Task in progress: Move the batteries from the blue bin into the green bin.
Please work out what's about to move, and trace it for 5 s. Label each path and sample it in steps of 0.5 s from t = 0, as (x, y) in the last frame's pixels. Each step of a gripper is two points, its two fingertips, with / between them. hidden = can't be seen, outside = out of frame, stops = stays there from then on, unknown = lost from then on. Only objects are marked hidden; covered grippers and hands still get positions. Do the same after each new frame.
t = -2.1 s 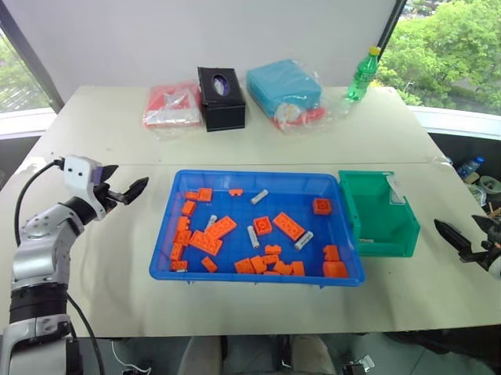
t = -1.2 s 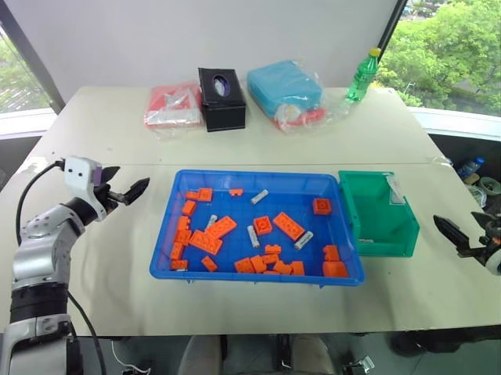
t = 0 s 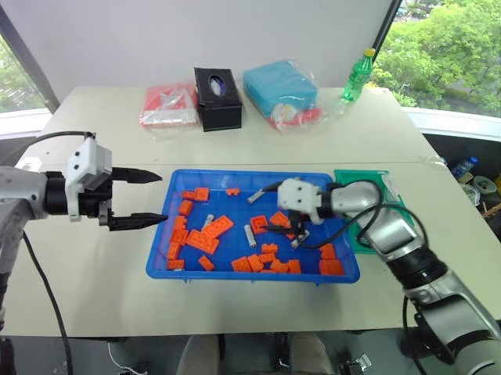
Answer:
white AA battery: (207, 223) (207, 223) (206, 223) (203, 223) (199, 223) (196, 224) (198, 223) (199, 224) (219, 212) (304, 164) (366, 185)
long orange brick: (218, 227) (218, 227) (215, 227) (216, 212) (218, 199) (216, 199) (218, 199) (218, 199) (219, 199) stops
left gripper: (163, 179)/(168, 217) (167, 183)/(172, 222) (165, 181)/(171, 220) (164, 177)/(171, 214) (163, 173)/(171, 209) (160, 184)/(167, 221) (145, 187)/(155, 225) (145, 182)/(157, 220) (157, 178)/(169, 216) (181, 182)/(192, 216) (181, 171)/(192, 203)
right gripper: (261, 190)/(260, 227) (233, 201)/(231, 237) (218, 210)/(218, 234) (222, 206)/(219, 216) (224, 195)/(219, 202) (200, 188)/(204, 219) (194, 202)/(206, 229) (190, 209)/(201, 232) (219, 208)/(221, 214) (303, 161)/(301, 166) (369, 174)/(362, 179)

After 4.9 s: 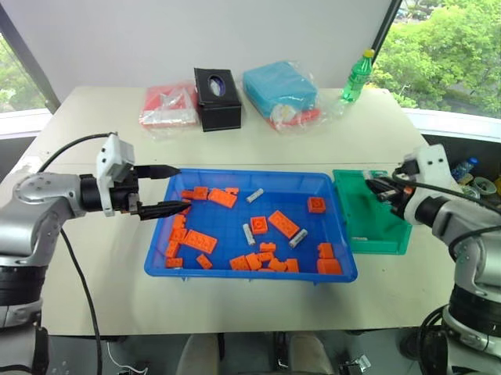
white AA battery: (369, 179) (358, 208) (358, 215) (359, 215) (356, 214) (355, 214) (355, 214) hidden (353, 213) (369, 225) (373, 227)
white AA battery: (248, 234) (248, 234) (249, 234) (250, 234) (247, 234) (246, 234) (245, 234) (264, 195) (360, 191) hidden hidden
left gripper: (181, 171)/(192, 204) (181, 168)/(192, 201) (176, 170)/(187, 203) (176, 172)/(187, 206) (176, 173)/(187, 207) (176, 172)/(187, 206) (176, 170)/(187, 205) (179, 171)/(190, 206) (201, 180)/(207, 218) (202, 177)/(207, 215) (200, 175)/(206, 214)
right gripper: (368, 179)/(366, 182) (372, 156)/(350, 166) (301, 202)/(285, 211) (268, 225)/(254, 232) (256, 239)/(247, 245) (246, 241)/(238, 247) (248, 234)/(240, 240) (268, 198)/(265, 202) (363, 192)/(358, 196) (327, 177)/(320, 189) (268, 172)/(269, 197)

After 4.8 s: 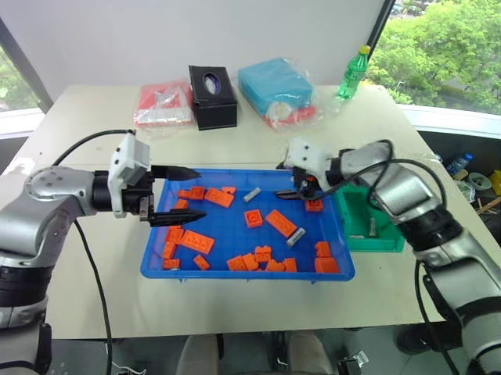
white AA battery: (252, 195) (249, 194) (248, 196) (250, 186) (262, 157) hidden hidden hidden hidden hidden hidden
white AA battery: (296, 237) (293, 235) (291, 234) (291, 234) (295, 234) (296, 234) (297, 234) (299, 236) (300, 236) (299, 236) (321, 198)
left gripper: (201, 175)/(207, 213) (197, 176)/(205, 214) (194, 175)/(203, 214) (195, 173)/(205, 212) (202, 173)/(211, 212) (208, 171)/(215, 209) (214, 169)/(219, 206) (211, 175)/(217, 214) (215, 173)/(221, 213) (217, 171)/(222, 210) (218, 169)/(222, 208)
right gripper: (276, 167)/(275, 195) (255, 178)/(261, 202) (245, 189)/(252, 204) (247, 183)/(250, 190) (269, 156)/(265, 165) (309, 162)/(300, 180) (350, 168)/(336, 195) (313, 206)/(294, 228) (303, 221)/(285, 240) (300, 230)/(287, 243) (319, 196)/(312, 202)

